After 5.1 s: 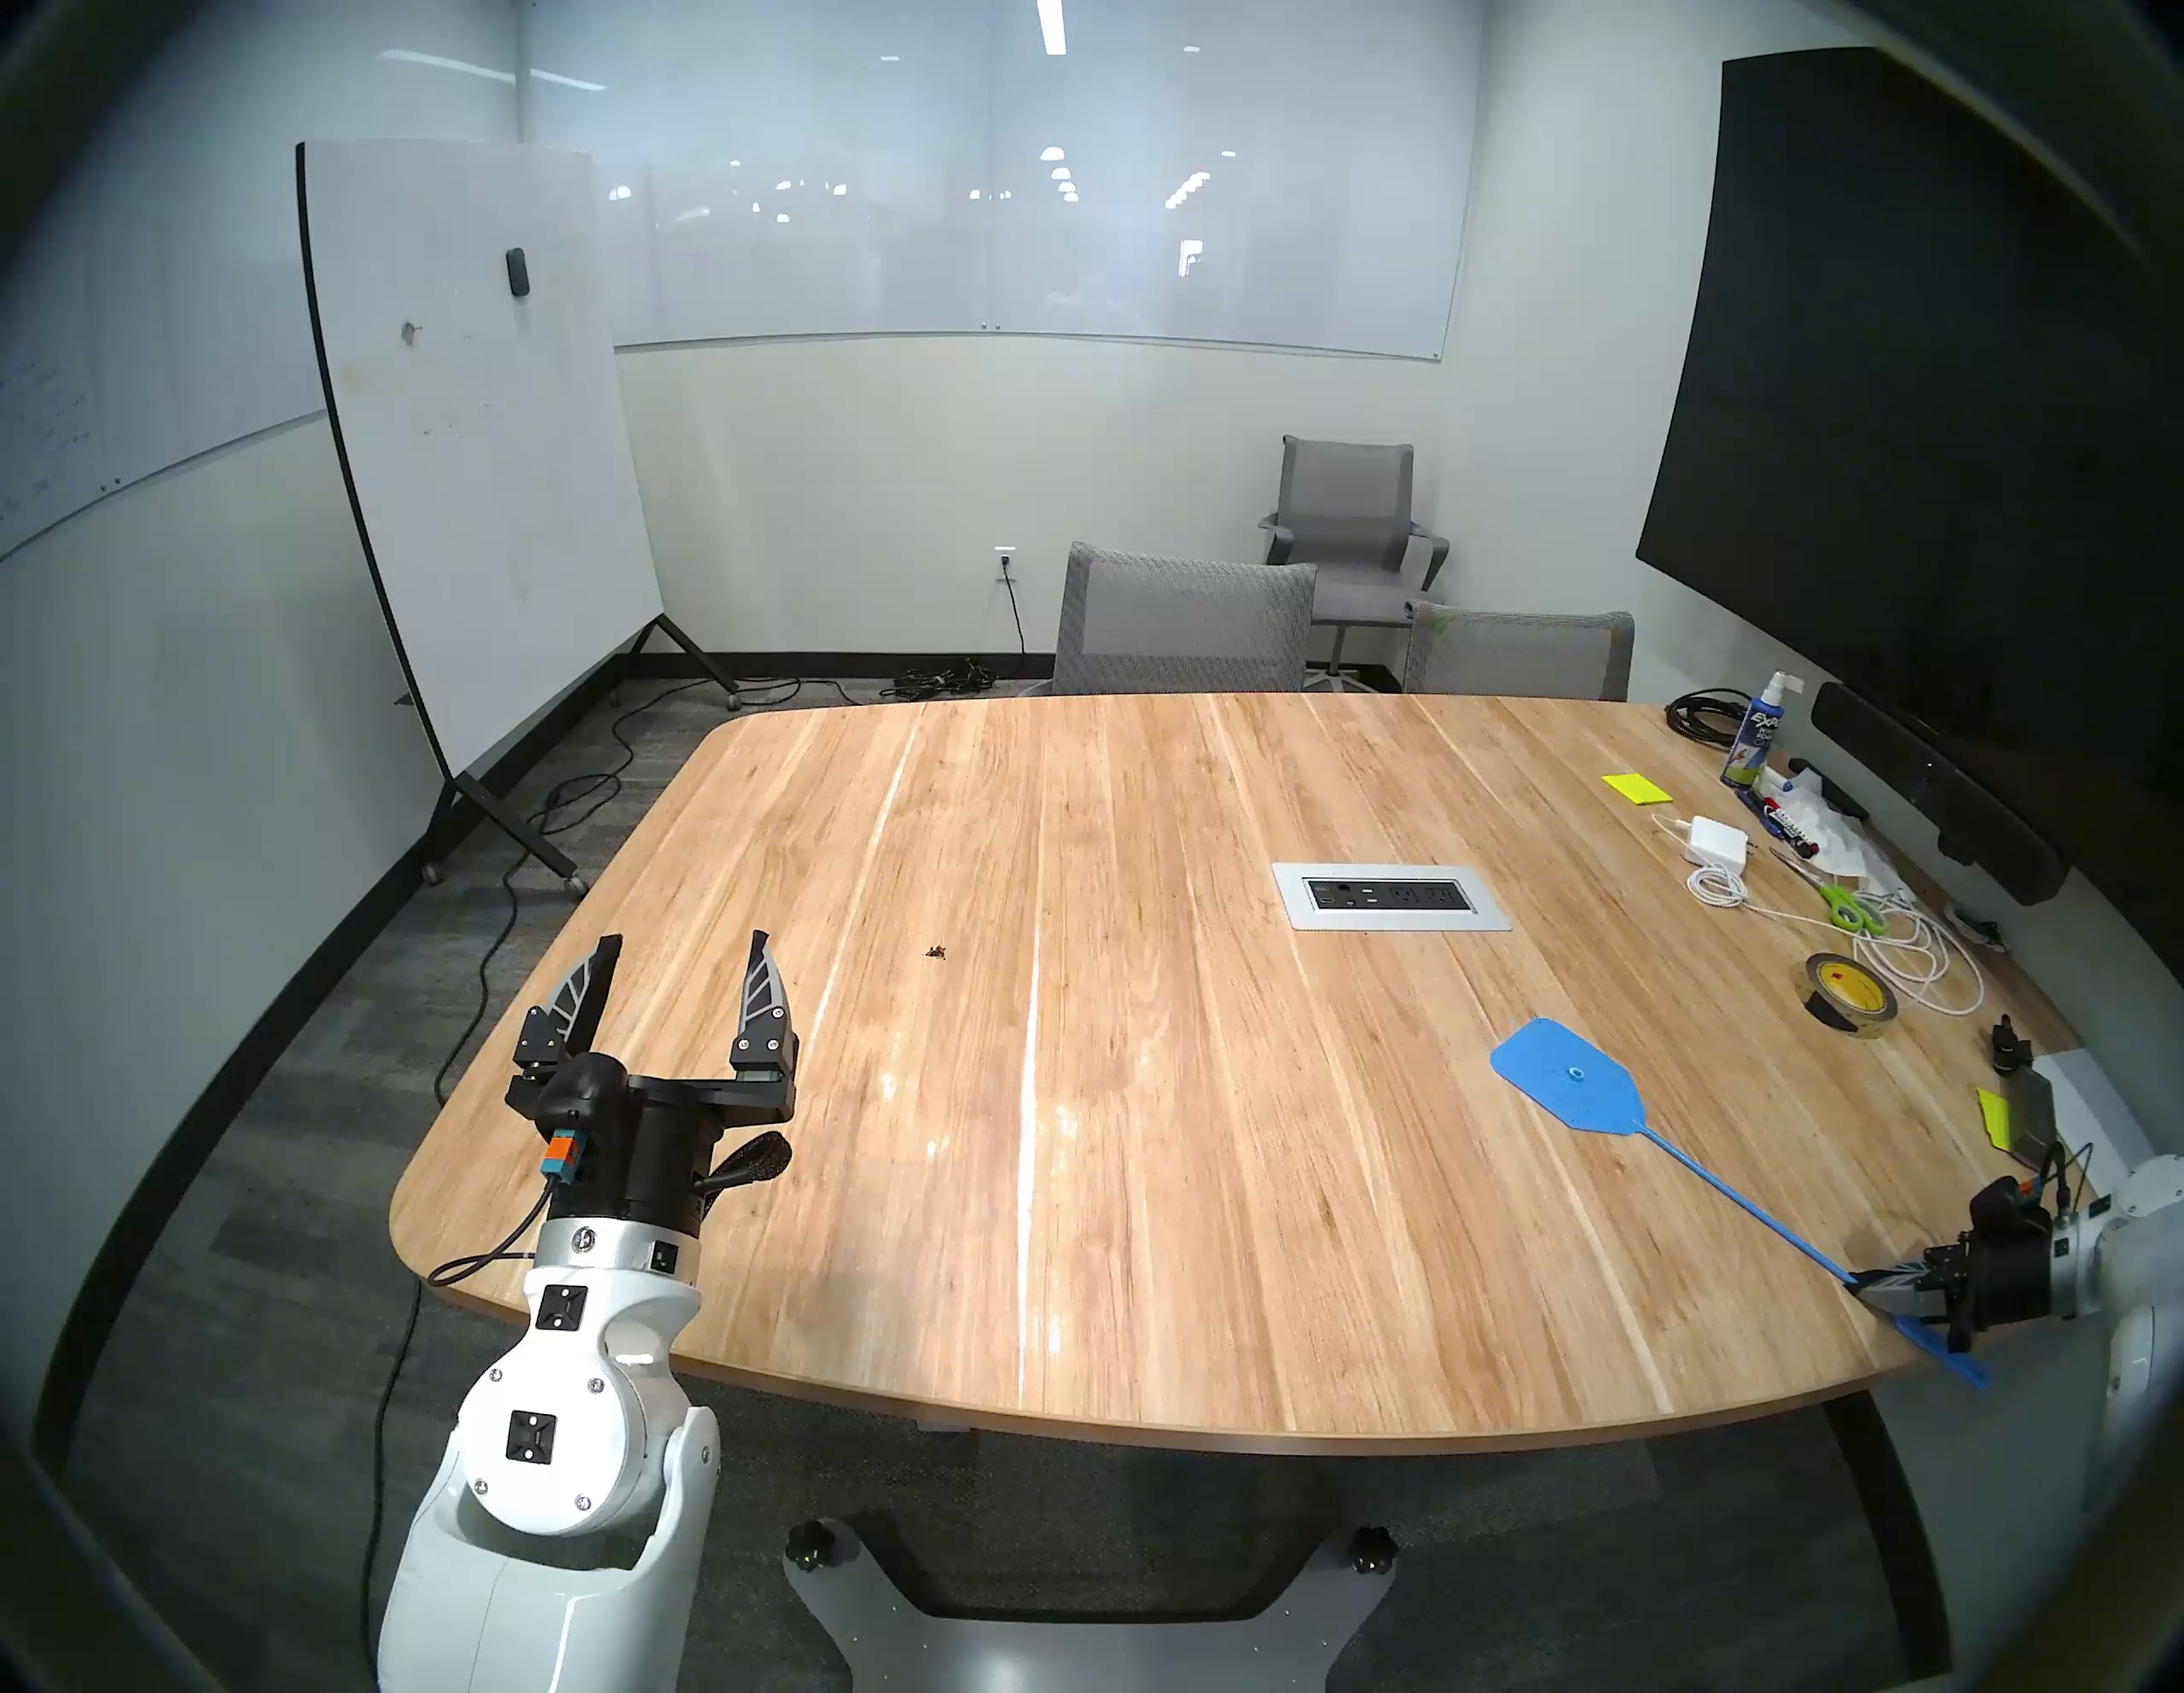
robot's right gripper: (1859, 1296)/(1858, 1298) (1878, 1310)/(1877, 1312) (1895, 1302)/(1874, 1346) (1907, 1293)/(1883, 1344) (1927, 1280)/(1899, 1335) outside stops

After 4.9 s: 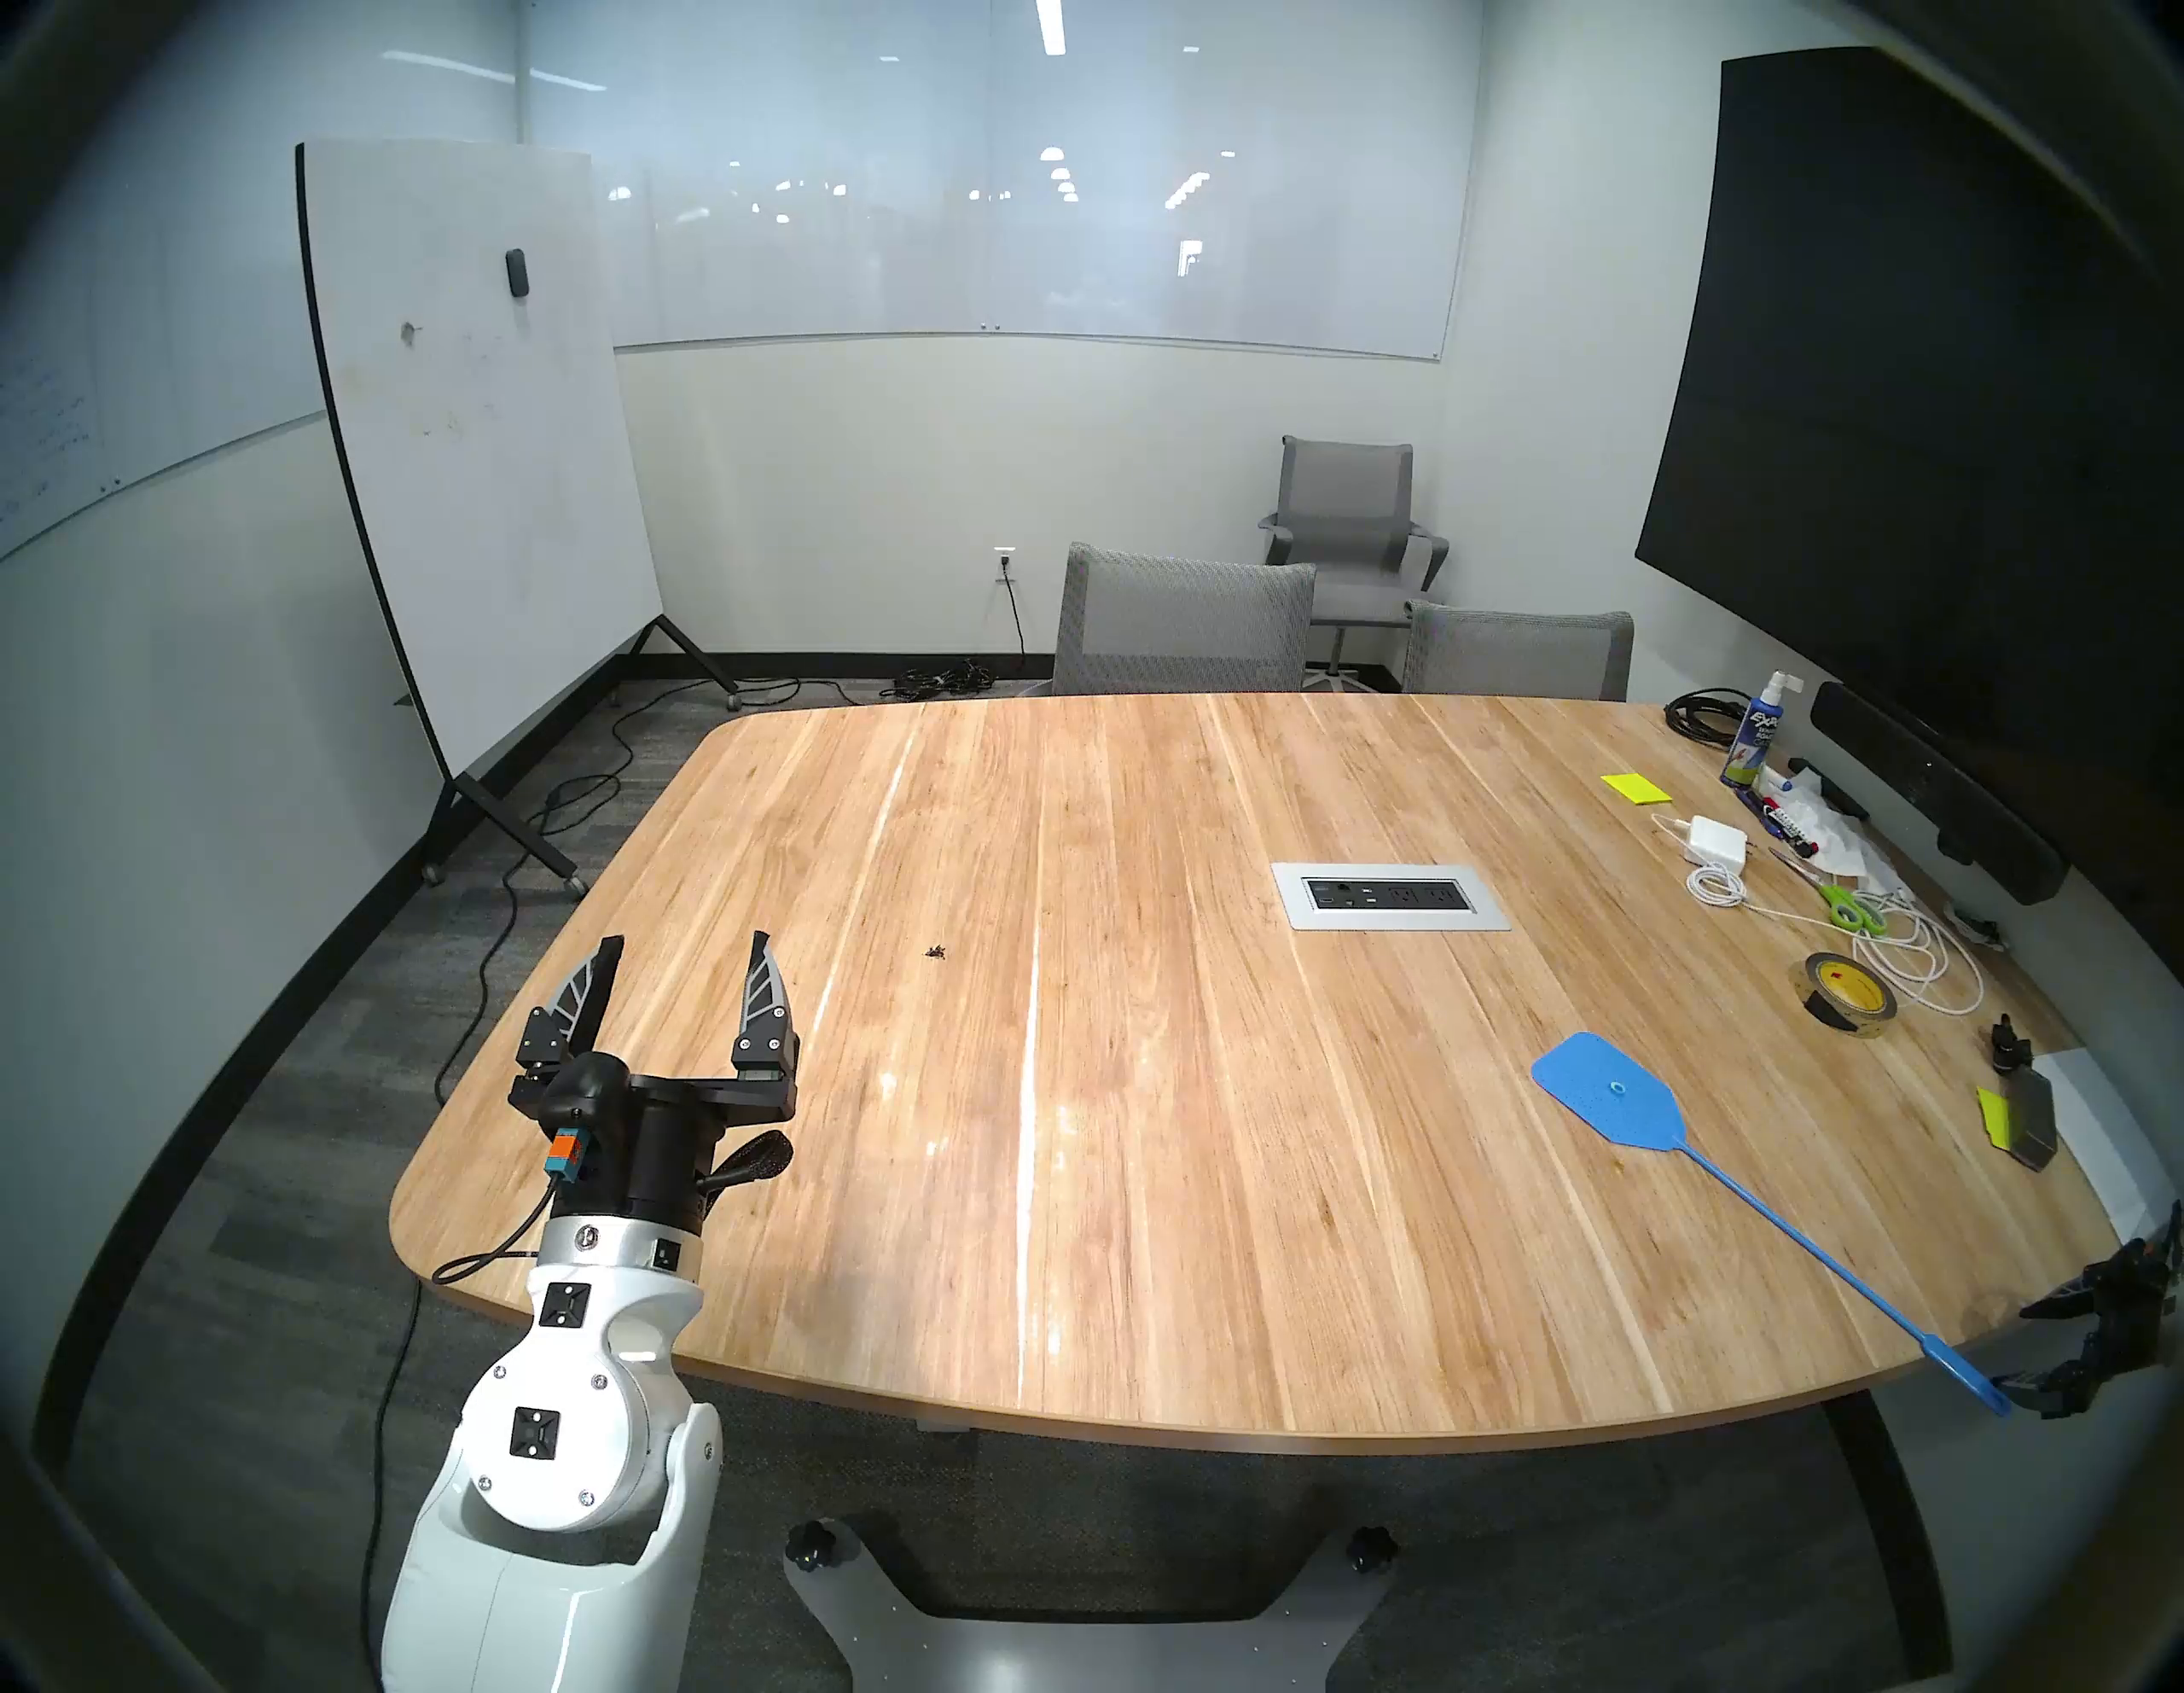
blue fly swatter: (1771, 1215) (1771, 1215) (1771, 1215) (1771, 1215) (1771, 1215) (1770, 1215) (1755, 1223) (1697, 1255) (1663, 1245) (1618, 1189) (1566, 1105)
robot's right gripper: outside outside outside outside outside outside outside outside (1856, 1406)/outside (1871, 1356)/(1868, 1367) (1853, 1280)/(1853, 1292)

